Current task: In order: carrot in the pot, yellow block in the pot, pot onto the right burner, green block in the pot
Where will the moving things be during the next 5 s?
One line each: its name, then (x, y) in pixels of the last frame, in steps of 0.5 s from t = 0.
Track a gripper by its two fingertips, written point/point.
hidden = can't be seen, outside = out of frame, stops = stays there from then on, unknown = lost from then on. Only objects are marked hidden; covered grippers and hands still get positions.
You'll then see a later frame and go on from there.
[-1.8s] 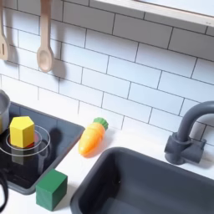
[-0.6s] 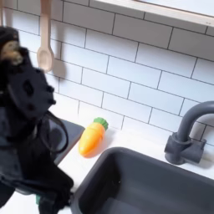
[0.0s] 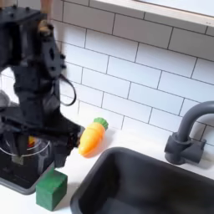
orange toy carrot: (93, 138) (93, 138) (93, 138) (93, 138) (93, 138) (90, 137) (86, 136) (84, 136) (84, 136) (83, 136) (80, 135)
gripper: (28, 149)/(61, 157) (41, 131)/(71, 138) (58, 131)/(86, 138) (62, 128)/(88, 134) (67, 125)/(92, 131) (67, 126)/(92, 132) (68, 132)/(92, 137) (70, 135)/(93, 141) (70, 130)/(93, 136) (72, 129)/(94, 135) (74, 130)/(90, 135)

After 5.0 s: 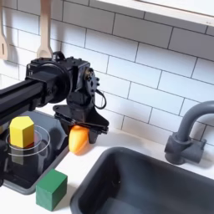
orange toy carrot: (80, 135) (75, 123) (52, 106) (20, 90) (1, 81) hidden hidden hidden hidden hidden hidden
gripper: (74, 130)/(90, 135) (71, 116)/(89, 120) (43, 100)/(64, 102) (12, 85)/(35, 84) outside outside outside outside outside outside outside

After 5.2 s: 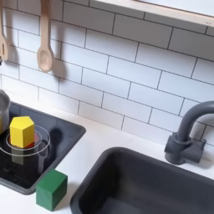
gripper: outside outside/(28, 103) (14, 126)/(43, 125) (14, 132)/(44, 128) (12, 137)/(41, 129) (14, 141)/(42, 133) (15, 140)/(42, 132) (13, 138)/(39, 130) (12, 139)/(38, 131) (14, 139)/(39, 131) (14, 137)/(39, 129)

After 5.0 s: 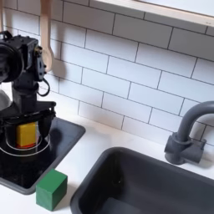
yellow block: (25, 131) (26, 130) (28, 129) (28, 126) (27, 123) (11, 107) (1, 94) hidden hidden hidden (0, 113)
gripper: (14, 137)/(39, 129) (15, 136)/(39, 129) (18, 135)/(37, 129) (19, 133)/(39, 128) (16, 125)/(39, 121) outside/(21, 101) outside/(3, 91) outside outside outside outside

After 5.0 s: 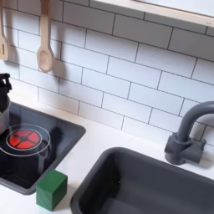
silver metal pot: (3, 112) (3, 112) (3, 112) (3, 112) (3, 113) (4, 117) (4, 121) (3, 122) stops
gripper: outside outside outside outside/(1, 80) outside/(15, 106) outside/(22, 125) outside/(16, 131) outside/(15, 134) outside/(2, 131) outside (3, 124)/(4, 124)

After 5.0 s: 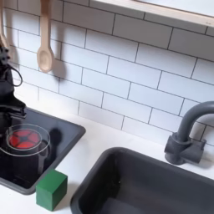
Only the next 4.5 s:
orange toy carrot: hidden hidden hidden (4, 122) (7, 125) (11, 128) (12, 129) stops
yellow block: hidden hidden hidden (21, 125) (24, 128) (29, 131) (31, 132) (32, 131) (35, 130) (35, 129)
silver metal pot: (2, 121) (6, 121) (10, 122) (14, 123) (18, 125) (22, 128) (24, 130) stops
gripper: (3, 124)/(4, 124) (18, 123)/(19, 123) (36, 129)/(37, 129) (47, 133)/(47, 133) (53, 137)/(54, 137) (56, 140)/(57, 141) (51, 142)/(61, 145) (42, 138)/(66, 145) (39, 127)/(63, 134) (40, 113)/(65, 120)

